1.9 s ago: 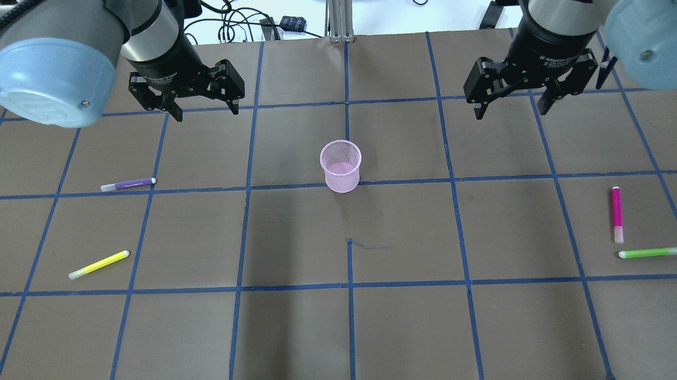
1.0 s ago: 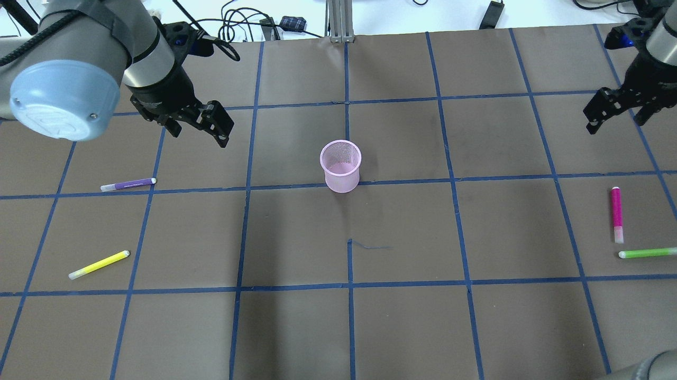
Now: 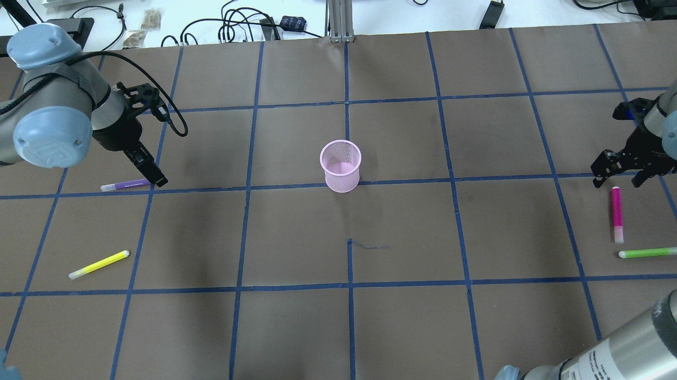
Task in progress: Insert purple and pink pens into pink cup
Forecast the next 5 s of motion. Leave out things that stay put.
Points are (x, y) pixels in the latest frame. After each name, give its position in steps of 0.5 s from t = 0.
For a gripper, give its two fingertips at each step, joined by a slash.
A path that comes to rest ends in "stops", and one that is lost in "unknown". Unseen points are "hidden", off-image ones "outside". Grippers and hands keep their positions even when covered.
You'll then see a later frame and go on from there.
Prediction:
pink pen: (617, 214) (622, 211) (627, 209) (633, 206) (613, 134) (473, 124) (352, 121) (333, 131) (337, 145) (340, 157) (341, 160)
robot's left gripper: (145, 159)/(163, 184) (137, 166)/(139, 195) (153, 159)/(145, 188) (155, 154)/(146, 183) (156, 158)/(148, 188) (156, 164)/(148, 193) (155, 166)/(147, 195) (153, 168)/(147, 194) (150, 177)/(149, 183) (147, 172)/(146, 175) (156, 150)/(156, 153)
robot's right gripper: (597, 185)/(634, 185) (599, 194)/(634, 193) (610, 200)/(628, 200) (621, 186)/(629, 186) (605, 112)/(614, 110) (450, 69)/(459, 67) (341, 102)/(349, 101) (327, 109)/(336, 109) (336, 124)/(344, 124) (339, 92)/(372, 93) (348, 52)/(392, 54)

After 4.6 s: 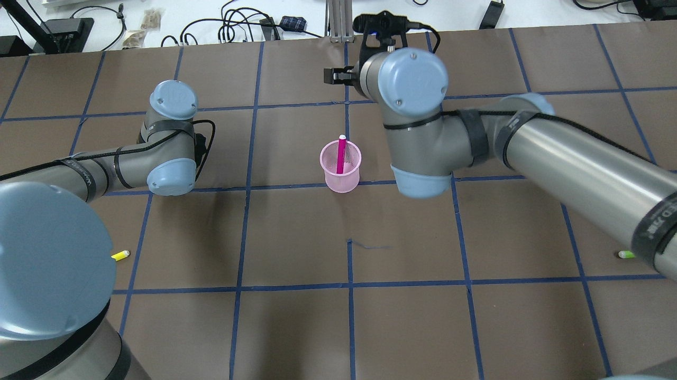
purple pen: hidden hidden (209, 133) (277, 121) (329, 126) (337, 145) (341, 154) stops
robot's left gripper: (147, 168)/(146, 171) (165, 142)/(165, 145) (216, 119)/(218, 122) (279, 97)/(282, 99) (328, 106)/(331, 109) (332, 125)/(340, 132) (310, 111)/(336, 134) (300, 111)/(327, 133) (274, 98)/(302, 118) (228, 107)/(259, 123) (172, 123)/(210, 136)
robot's right gripper: (338, 75)/(378, 76) (360, 53)/(406, 54) (429, 73)/(481, 67) (455, 88)/(512, 81) (475, 88)/(532, 81) stops

